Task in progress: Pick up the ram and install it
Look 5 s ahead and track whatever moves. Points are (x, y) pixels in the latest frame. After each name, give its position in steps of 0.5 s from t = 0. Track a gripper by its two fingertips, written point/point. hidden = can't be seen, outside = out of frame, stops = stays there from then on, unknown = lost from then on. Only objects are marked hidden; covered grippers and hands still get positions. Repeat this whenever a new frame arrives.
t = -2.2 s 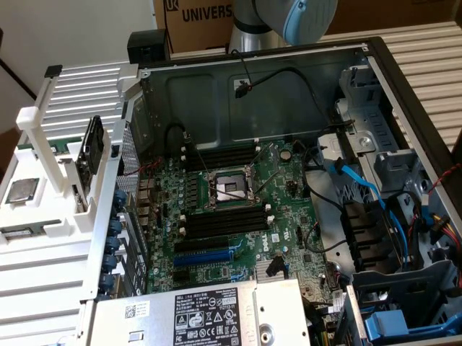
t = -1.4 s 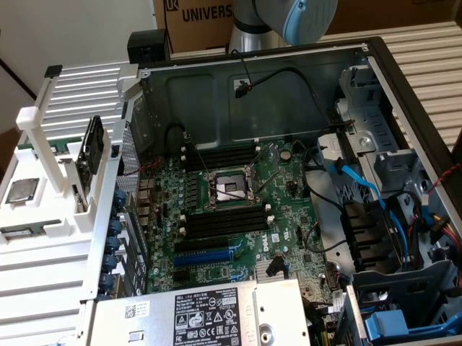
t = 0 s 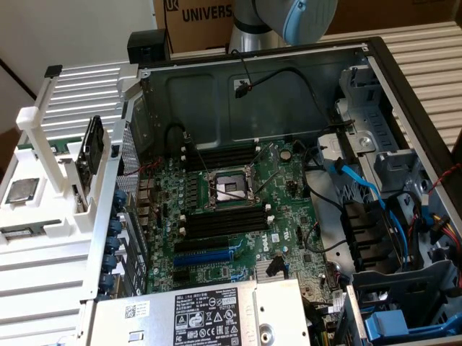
black robot gripper: outside outside outside outside (0, 134)/(4, 129) (1, 139)/(5, 134) (1, 145)/(6, 139) (1, 150)/(6, 145) (0, 155)/(4, 147) (0, 158)/(1, 150) (0, 162)/(2, 153)

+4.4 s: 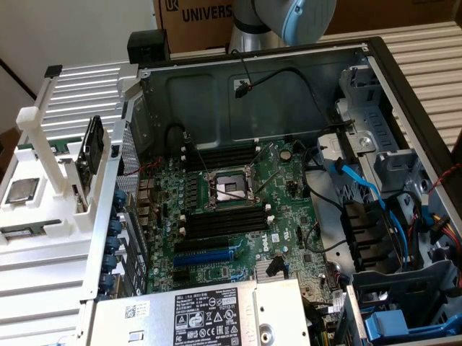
black robot gripper: (0, 158)/(1, 149) (0, 161)/(2, 152) (0, 164)/(2, 155) (0, 167)/(2, 158) (0, 170)/(2, 160) (0, 172)/(3, 161) (0, 173)/(4, 163) (1, 177)/(5, 166) (3, 182)/(8, 172) (5, 188)/(11, 177) (7, 193)/(13, 182)

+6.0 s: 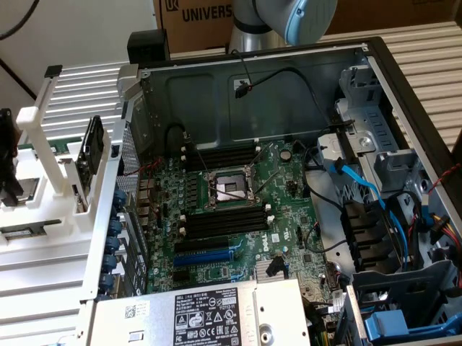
black robot gripper: (12, 206)/(19, 194) (14, 212)/(21, 201) (16, 217)/(23, 205) (17, 218)/(23, 207) (20, 222)/(26, 211) (22, 226)/(28, 215) (25, 229)/(30, 218) (27, 231)/(32, 219) (30, 233)/(35, 221) stops

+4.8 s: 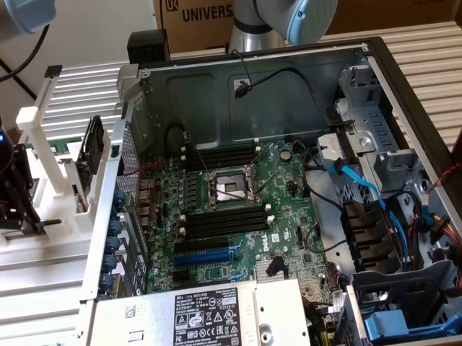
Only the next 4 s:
green RAM stick: (30, 229) (30, 229) (30, 229) (30, 229) (30, 229) (27, 224) (23, 216) (19, 207) (16, 200)
black robot gripper: (32, 234)/(36, 222) (32, 234)/(36, 222) (32, 232)/(35, 224) (33, 230)/(35, 226) (33, 230)/(35, 226) (30, 225)/(31, 221) (24, 216)/(26, 212) (18, 207)/(20, 203) (14, 200)/(16, 195)

